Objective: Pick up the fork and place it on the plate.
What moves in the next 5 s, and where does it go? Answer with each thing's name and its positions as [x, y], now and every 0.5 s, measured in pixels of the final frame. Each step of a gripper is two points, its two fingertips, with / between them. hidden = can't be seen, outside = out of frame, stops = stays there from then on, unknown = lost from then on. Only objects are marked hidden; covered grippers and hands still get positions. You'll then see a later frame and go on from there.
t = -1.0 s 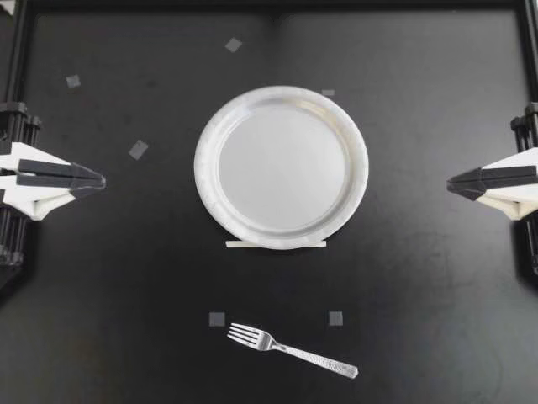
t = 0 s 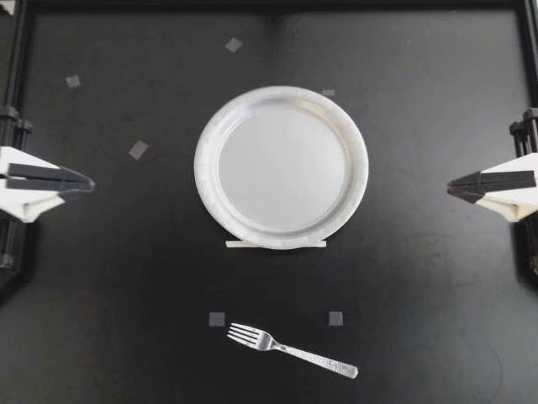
silver fork: [291, 350] [291, 350] [291, 350] [291, 350] [291, 350] [291, 350] [291, 350] [291, 351] [283, 352] [229, 313] [140, 182]
robot's left gripper: [79, 183]/[79, 183] [71, 179]/[71, 180] [70, 179]/[70, 180] [81, 171]/[81, 171] [118, 183]/[118, 183] [121, 178]/[121, 178] [119, 183]/[119, 183] [112, 184]/[112, 184] [109, 183]/[109, 184] [111, 181]/[111, 181] [129, 141]/[128, 202]
robot's right gripper: [464, 181]/[464, 181] [465, 181]/[465, 181] [464, 180]/[464, 180] [435, 180]/[435, 180] [372, 232]/[373, 224] [309, 339]/[310, 314] [291, 351]/[295, 327] [285, 356]/[290, 333] [283, 360]/[288, 337] [219, 315]/[219, 313] [159, 169]/[159, 166]

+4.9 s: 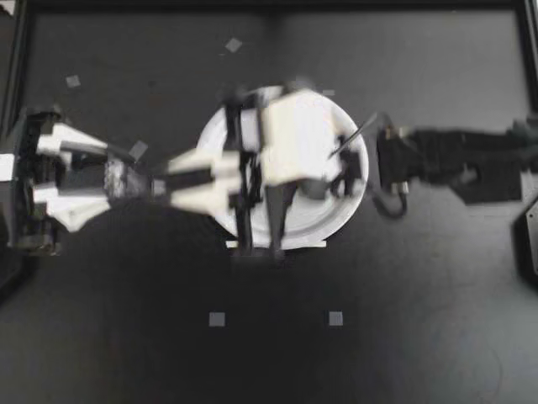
silver fork: [139, 184] [145, 173] [146, 171] [163, 165] [194, 174] [205, 184] [191, 193] [187, 197] [179, 204] [172, 210] [172, 210]
robot's left gripper: [125, 153]/[125, 192] [149, 140]/[148, 200] [158, 175]/[157, 184] [147, 173]/[146, 181] [139, 171]/[139, 178] [155, 202]/[156, 207] [139, 209]/[141, 214] [140, 206]/[145, 216] [147, 185]/[163, 222] [145, 107]/[149, 168] [124, 126]/[127, 185]
robot's right gripper: [159, 188]/[158, 185] [152, 171]/[152, 167] [151, 170]/[150, 167] [180, 191]/[177, 123] [280, 189]/[293, 138] [329, 211]/[341, 162] [331, 214]/[340, 165] [330, 214]/[339, 165] [330, 214]/[339, 165] [327, 208]/[327, 149] [321, 203]/[321, 141]

